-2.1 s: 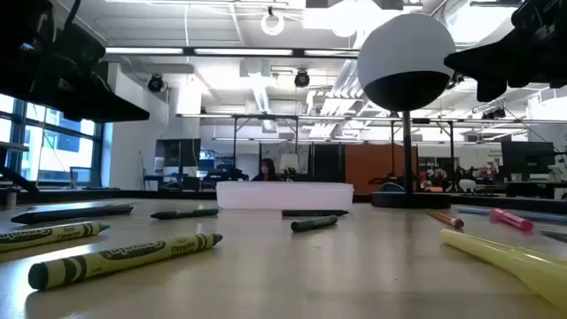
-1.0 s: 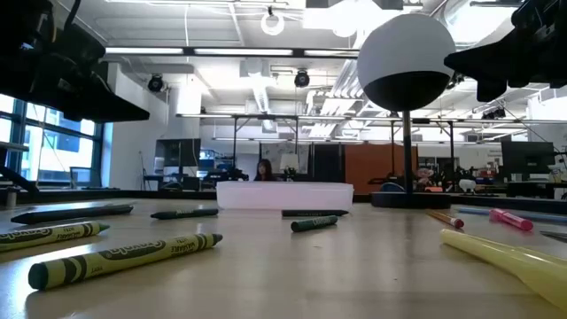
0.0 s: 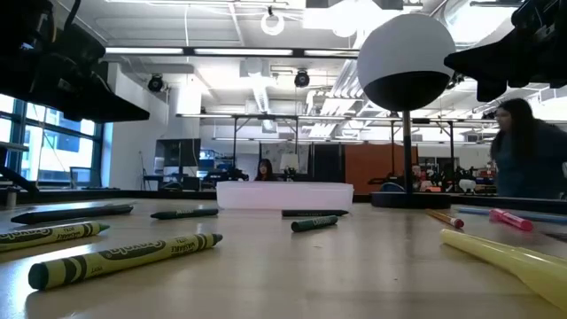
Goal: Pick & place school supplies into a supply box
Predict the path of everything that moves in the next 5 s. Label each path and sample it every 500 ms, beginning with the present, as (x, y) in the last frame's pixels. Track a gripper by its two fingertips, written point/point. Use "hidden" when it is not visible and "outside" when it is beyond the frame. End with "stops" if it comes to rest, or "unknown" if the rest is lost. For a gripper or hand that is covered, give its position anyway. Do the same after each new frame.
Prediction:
robot's left gripper: (148, 115)/(147, 114) (148, 115)/(147, 114) (148, 115)/(147, 114) (148, 115)/(147, 114) (148, 115)/(147, 114) (148, 115)/(147, 114) (148, 115)/(147, 114) (148, 112)/(147, 111) (157, 71)/(156, 72) (154, 65)/(155, 64) (153, 79)/(155, 78)
robot's right gripper: (446, 61)/(446, 61) (446, 61)/(446, 61) (446, 62)/(446, 62) (446, 61)/(446, 62) (446, 62)/(446, 62) (448, 45)/(448, 45) (447, 44)/(447, 44) (447, 45)/(447, 45) (442, 70)/(442, 70) (441, 67)/(441, 67) (435, 68)/(435, 72)

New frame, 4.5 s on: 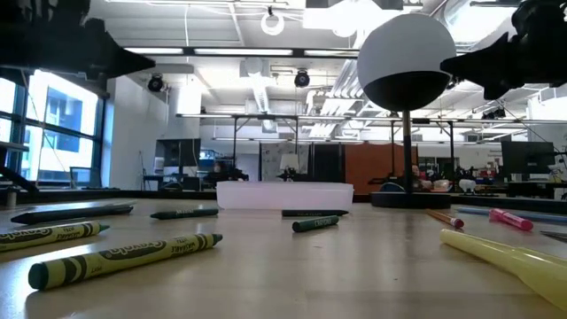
blue pen: (515, 215) (515, 215) (515, 215) (515, 215) (515, 215) (515, 215) (515, 215) (514, 215) (482, 193) (412, 152) (329, 140)
robot's left gripper: (154, 65)/(155, 64) (153, 79)/(155, 78) (173, 52)/(175, 51) stops
robot's right gripper: (441, 67)/(441, 67) (435, 68)/(435, 72) (421, 83)/(422, 88) (434, 122)/(439, 124) (458, 176)/(467, 177) (469, 204)/(480, 202) (467, 220)/(476, 218) (462, 219)/(463, 219) (426, 186)/(426, 186) (343, 110)/(343, 110) (267, 125)/(267, 125)

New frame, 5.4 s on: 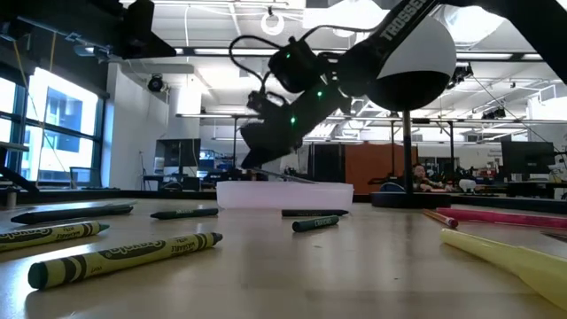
blue pen: (283, 176) (262, 205) stops
pink pen: (503, 218) (503, 218) (503, 218) (503, 218) (503, 218) (503, 218) (503, 218) (502, 217) (498, 214) (497, 214) (488, 206)
orange pencil: (439, 218) (439, 218) (439, 218) (439, 218) (439, 218) (439, 218) (439, 218) (431, 218) (393, 217) (371, 215) (366, 215)
robot's left gripper: (175, 52)/(177, 51) (175, 52)/(177, 51) (175, 52)/(177, 52) (175, 56)/(177, 56) (175, 56)/(177, 56) (174, 59)/(176, 59) stops
robot's right gripper: (245, 166)/(246, 166) (251, 172)/(255, 171) (322, 161)/(326, 161) (430, 149)/(432, 146) (450, 165)/(451, 168) (461, 189)/(462, 190) (463, 190)/(463, 190) (471, 214)/(472, 212) (462, 231)/(461, 225) (458, 227)/(455, 223) (450, 226)/(448, 223)

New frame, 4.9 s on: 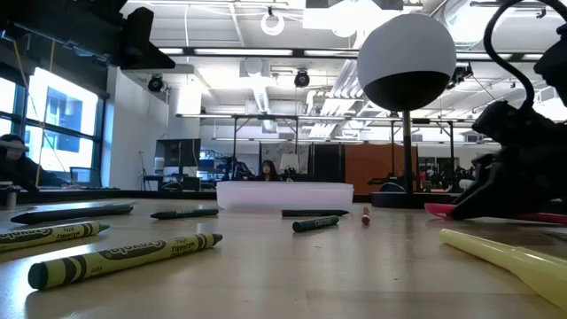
pink pen: (496, 214) (455, 174) (329, 131) (278, 176) (272, 198) stops
robot's left gripper: (174, 63)/(176, 63) (174, 63)/(176, 63) (174, 63)/(176, 62) (161, 98)/(163, 97) (150, 128)/(152, 128) (158, 138)/(160, 138) (167, 130)/(170, 130) (163, 139)/(166, 138) (152, 147)/(165, 143) (133, 165)/(145, 163) (123, 191)/(140, 187)
robot's right gripper: (453, 230)/(451, 225) (398, 158)/(399, 158) (291, 131)/(292, 131) (253, 174)/(255, 173) (253, 170)/(255, 169) (248, 170)/(250, 169) (249, 179)/(250, 178) (242, 172)/(243, 170) (239, 167)/(240, 166) stops

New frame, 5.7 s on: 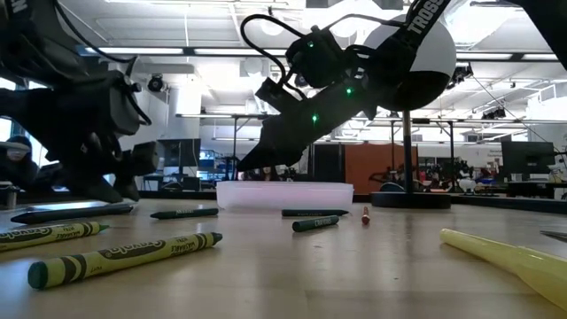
green pen: (87, 205) (92, 204) (100, 204) (101, 204) (101, 204) (102, 204) (115, 204) (147, 206) stops
robot's left gripper: (119, 203)/(137, 200) (120, 203)/(135, 201) (121, 203)/(128, 204) (116, 205)/(128, 207) (111, 208)/(121, 211) (117, 210)/(126, 212) (127, 208)/(128, 208) (176, 194)/(176, 194) (199, 169)/(203, 169) (179, 211)/(194, 214) (168, 224)/(179, 225)
robot's right gripper: (239, 167)/(240, 166) (239, 167)/(241, 166) (237, 167)/(239, 166) (238, 168)/(239, 167) (239, 169)/(240, 168) (239, 169)/(240, 168) (239, 169)/(240, 168) (249, 122)/(250, 122) (311, 96)/(311, 96) stops

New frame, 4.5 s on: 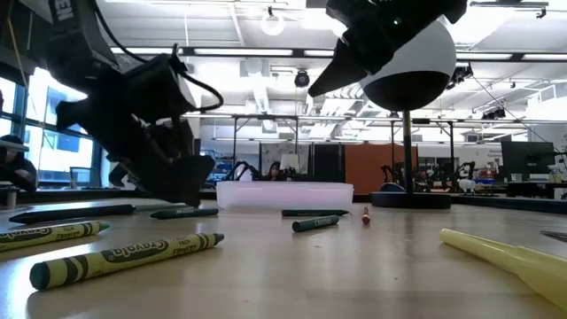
green pen: (149, 208) (147, 208) (147, 208) (149, 197) (167, 155) (220, 162) (273, 170) (278, 181) (283, 192) (288, 203) (288, 203)
robot's left gripper: (179, 211)/(194, 214) (168, 224)/(179, 225) (171, 224)/(173, 224) (187, 205)/(189, 205) (222, 159)/(224, 159) (279, 148)/(280, 147) (324, 192)/(325, 192) (324, 196)/(329, 197) (304, 120)/(307, 119) (192, 74)/(194, 72) (102, 75)/(107, 71)
robot's right gripper: (310, 94)/(311, 94) (311, 94)/(311, 94) (311, 94)/(311, 94) (310, 94)/(311, 94) (309, 92)/(309, 92) (305, 87)/(306, 87) (308, 91)/(309, 91) (308, 91)/(309, 91) (299, 74)/(300, 75) (307, 91)/(308, 91) (338, 60)/(338, 61)

